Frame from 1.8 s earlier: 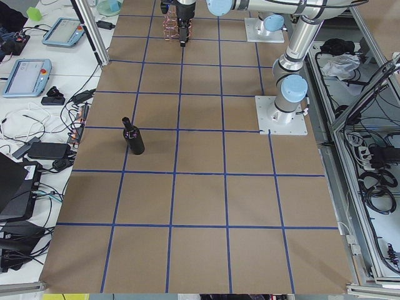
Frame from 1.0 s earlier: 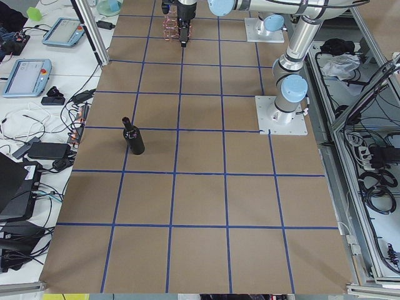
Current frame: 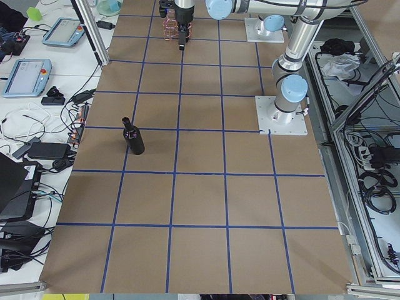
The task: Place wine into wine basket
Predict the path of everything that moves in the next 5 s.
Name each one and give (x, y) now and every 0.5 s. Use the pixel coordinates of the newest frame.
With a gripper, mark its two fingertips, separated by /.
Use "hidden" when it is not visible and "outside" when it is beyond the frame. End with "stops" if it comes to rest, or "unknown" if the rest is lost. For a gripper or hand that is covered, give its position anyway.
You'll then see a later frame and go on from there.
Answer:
dark wine bottle: (134, 137) (134, 137) (134, 137) (134, 137) (134, 137) (134, 137) (134, 137) (134, 137) (134, 137) (135, 134) (147, 111)
robot's left gripper: (182, 51)/(183, 38) (171, 66)/(172, 52) (157, 87)/(160, 71) (143, 110)/(146, 93) (133, 127)/(137, 110) (127, 135)/(130, 119) (126, 134)/(129, 118) (125, 133)/(128, 119) (126, 131)/(127, 125) (127, 127)/(129, 121) (134, 104)/(135, 99)

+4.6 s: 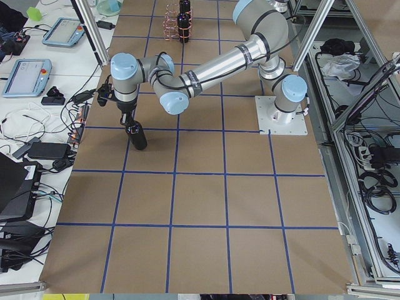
dark wine bottle: (136, 133) (149, 107) (163, 81) (174, 66) (183, 61) (185, 62) (187, 63) stops
robot's left gripper: (128, 125)/(129, 119) (136, 98)/(137, 92) (155, 67)/(155, 62) (172, 54)/(171, 49) (180, 50)/(180, 46) (183, 52)/(183, 48) (184, 53)/(184, 49) (185, 53)/(184, 49) (185, 52)/(184, 43) (179, 41)/(177, 29) (166, 59)/(163, 44)
robot's right gripper: outside outside outside outside outside outside outside outside outside outside (196, 3)/outside

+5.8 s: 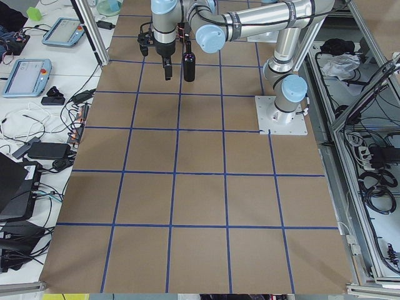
dark wine bottle: (189, 64) (189, 64) (189, 64) (189, 64) (189, 64) (190, 60) (192, 52) hidden hidden hidden (193, 2)
robot's left gripper: (168, 79)/(165, 64) (174, 86)/(171, 71) (176, 87)/(173, 73) (176, 87)/(173, 73) (177, 88)/(174, 74) (178, 88)/(175, 74) (178, 88)/(175, 74) (178, 87)/(175, 73) (177, 83)/(174, 69) (177, 68)/(177, 55) (180, 55)/(181, 41)
robot's right gripper: (186, 38)/(191, 29) (186, 49)/(191, 39) (186, 52)/(190, 42) (185, 53)/(189, 44) (186, 53)/(189, 47) (187, 53)/(189, 49) (190, 40)/(191, 36) (198, 6)/(199, 3) outside outside outside

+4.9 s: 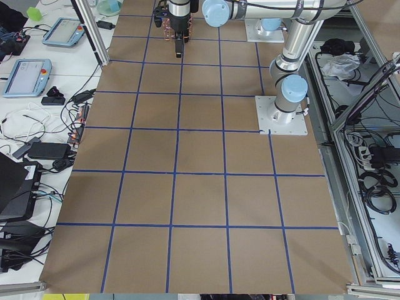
dark wine bottle: (193, 2) hidden hidden (173, 6) (173, 8) (173, 11) (173, 13) stops
robot's left gripper: (179, 58)/(179, 44) (184, 54)/(185, 41) (187, 56)/(188, 43) stops

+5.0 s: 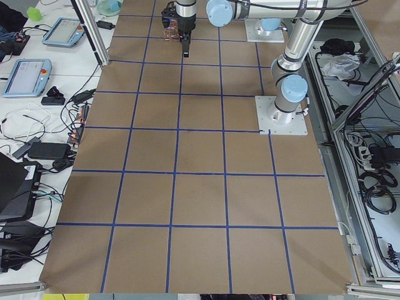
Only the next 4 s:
robot's right gripper: outside (184, 0)/outside (185, 2)/outside (184, 0)/outside outside outside outside outside outside

